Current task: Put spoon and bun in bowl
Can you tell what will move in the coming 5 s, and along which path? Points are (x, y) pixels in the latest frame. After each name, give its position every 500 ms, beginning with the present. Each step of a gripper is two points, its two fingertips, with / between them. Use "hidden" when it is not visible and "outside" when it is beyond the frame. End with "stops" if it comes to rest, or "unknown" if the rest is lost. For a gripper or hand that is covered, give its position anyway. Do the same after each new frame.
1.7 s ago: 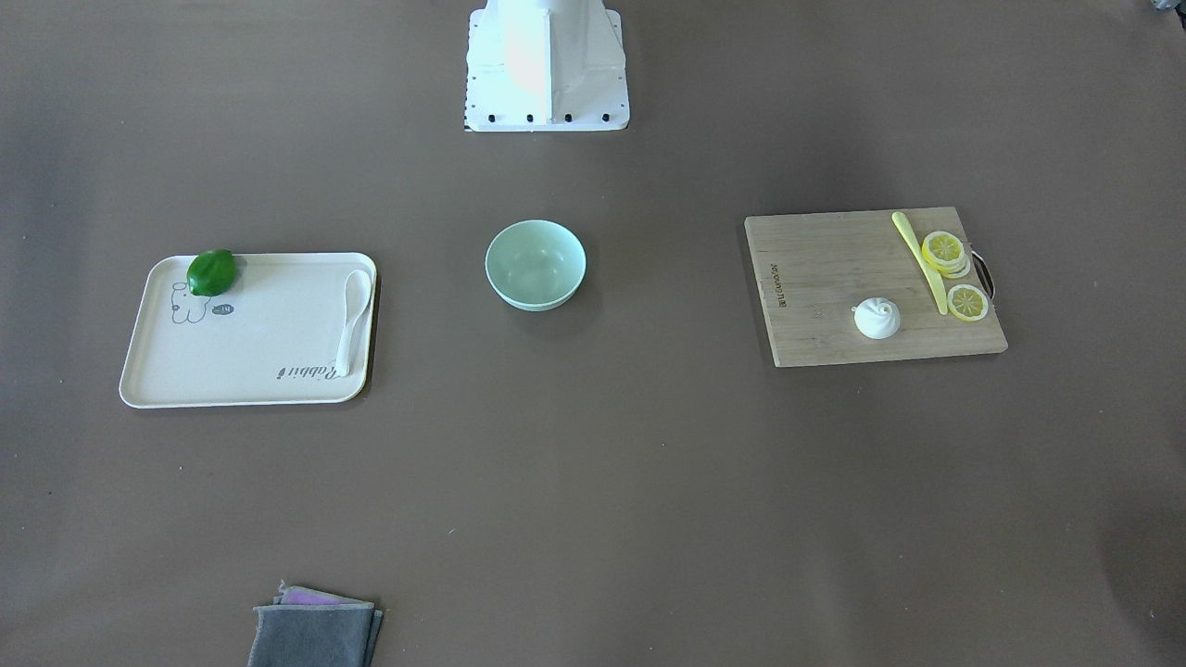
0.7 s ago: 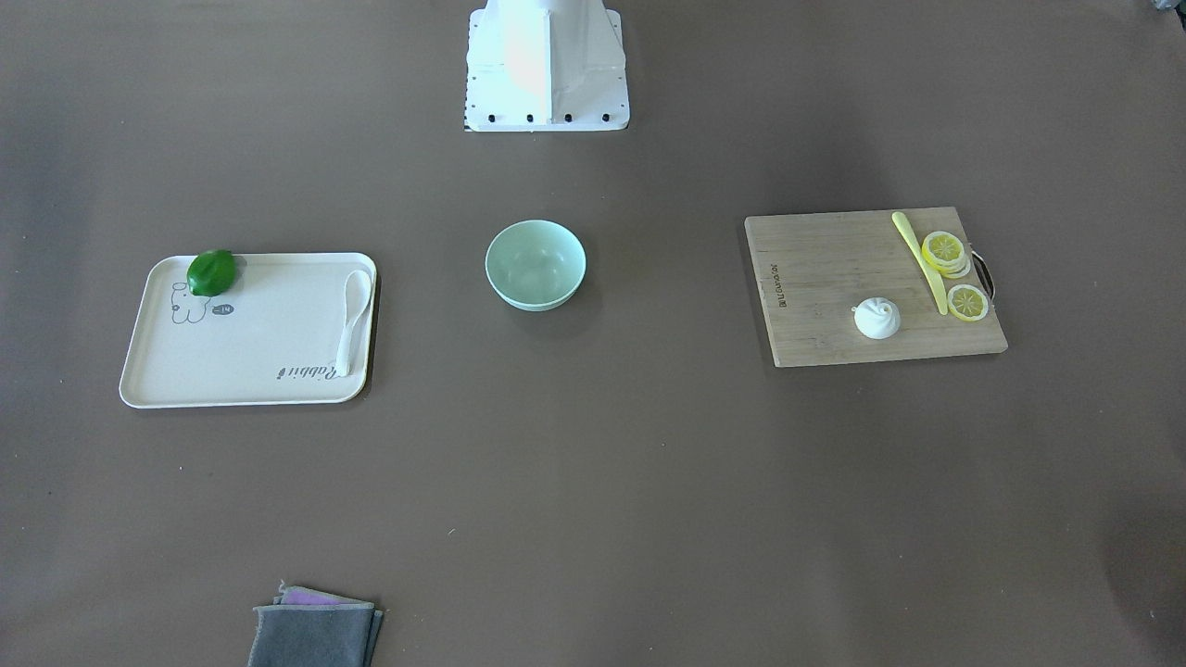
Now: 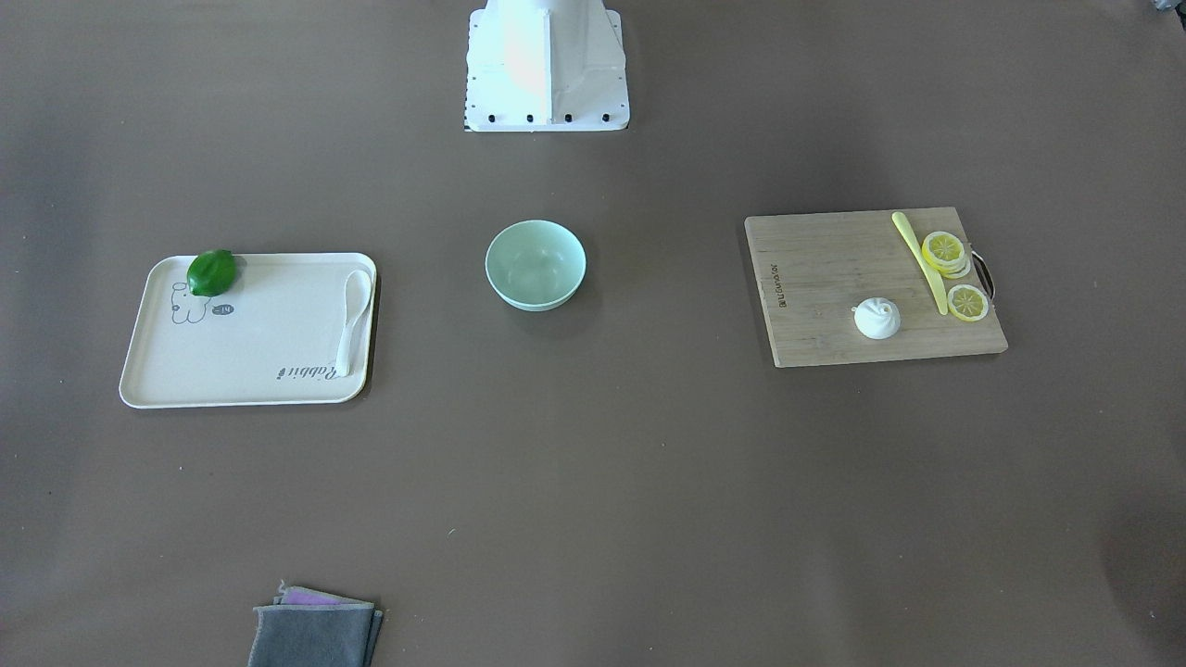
white spoon: (352, 317) (352, 317) (352, 317) (352, 317) (352, 317) (352, 317) (352, 317) (356, 317) (371, 313) (396, 302) (423, 291)
robot's left gripper: outside outside outside/(1173, 254) (1100, 282)/(1034, 264) (1031, 289)/(967, 270) (1021, 291)/(957, 272) (1020, 291)/(957, 272) (1020, 292)/(956, 273) (1014, 295)/(950, 275) (977, 299)/(913, 280) (923, 326)/(863, 310)
robot's right gripper: outside outside (132, 328)/(53, 345) (226, 326)/(154, 335) (310, 324)/(242, 330) (356, 336)/(293, 338) (361, 346)/(316, 347) (367, 346)/(338, 346) (366, 345)/(355, 345) (371, 335)/(359, 335) (429, 322)/(417, 322)

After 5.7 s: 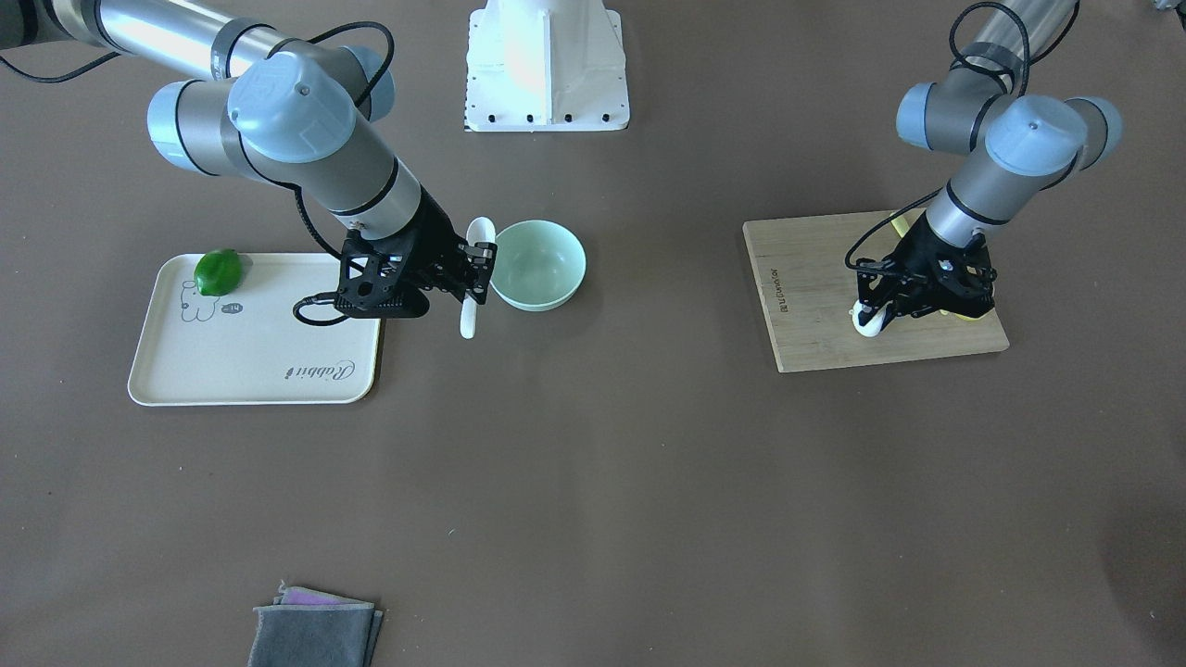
white spoon: (476, 272) (502, 262) (526, 252) (529, 270) (531, 287) stops
white bun: (869, 317) (813, 304) (756, 290) (682, 268) (607, 246) (580, 248) (567, 258) (555, 268) stops
robot's left gripper: (875, 329)/(861, 325) (835, 300)/(821, 296) (749, 299)/(739, 297) (713, 294)/(703, 292) (620, 258)/(610, 257) (568, 266)/(559, 264) (566, 274)/(531, 267) (591, 280)/(527, 269) (738, 287)/(668, 277) (989, 311)/(908, 303) outside/(1184, 283)
robot's right gripper: (484, 299)/(472, 300) (513, 288)/(501, 289) (537, 277)/(526, 278) (544, 283)/(516, 286) (512, 287)/(443, 295) (419, 288)/(347, 300) (390, 294)/(317, 306) (369, 301)/(296, 314) (258, 320)/(177, 340) (53, 337)/outside outside

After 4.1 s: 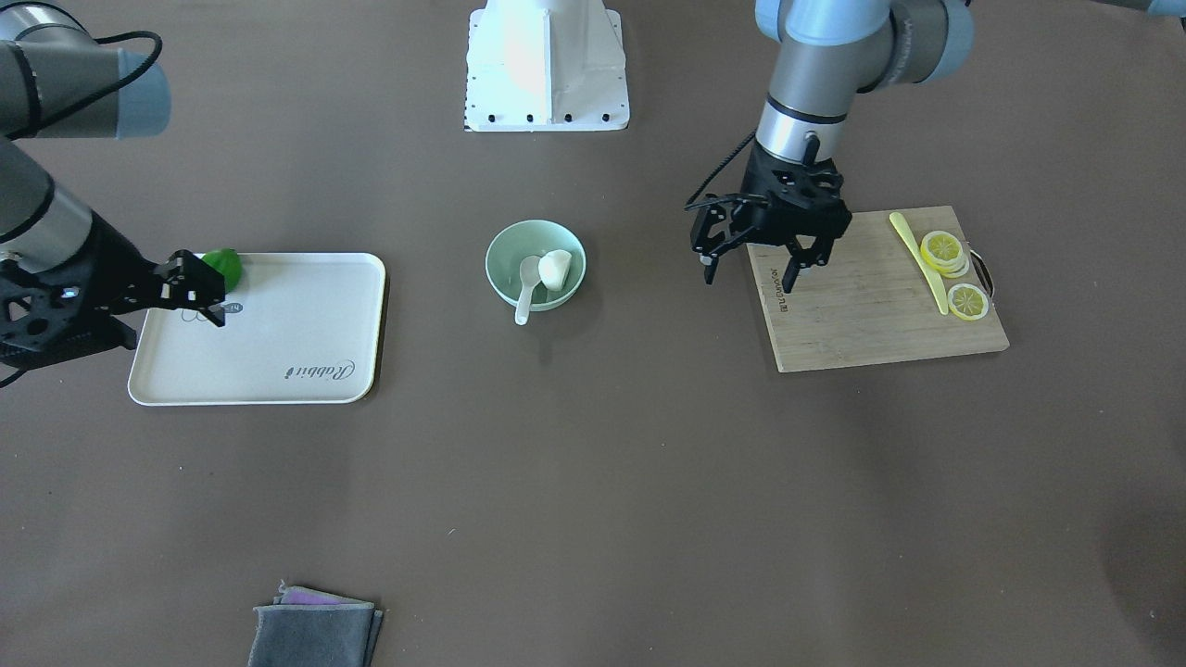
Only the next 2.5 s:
robot's left gripper: (781, 291)/(709, 282) (1057, 312)/(972, 305) outside outside outside outside
robot's right gripper: (221, 322)/(138, 344) (13, 337)/outside outside outside outside outside

